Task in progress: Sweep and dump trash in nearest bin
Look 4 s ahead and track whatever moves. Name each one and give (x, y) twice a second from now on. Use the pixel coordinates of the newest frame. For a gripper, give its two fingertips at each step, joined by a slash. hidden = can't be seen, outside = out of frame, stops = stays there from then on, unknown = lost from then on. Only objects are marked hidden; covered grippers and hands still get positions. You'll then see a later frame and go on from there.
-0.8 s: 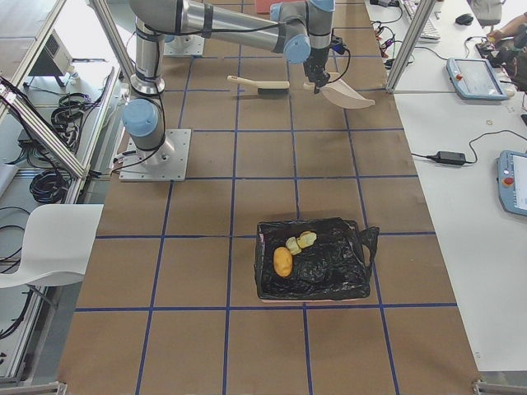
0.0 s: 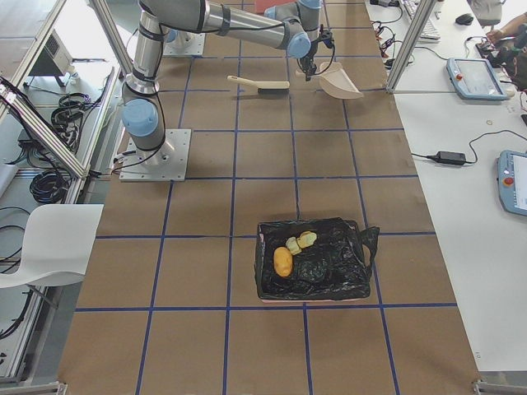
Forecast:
robot's right gripper: (305, 76)/(308, 80) (304, 75)/(306, 79) (303, 76)/(304, 80) (303, 74)/(306, 81) (308, 71)/(312, 81) (302, 64)/(306, 76) (291, 54)/(295, 70) (286, 53)/(290, 69) (285, 51)/(289, 67)

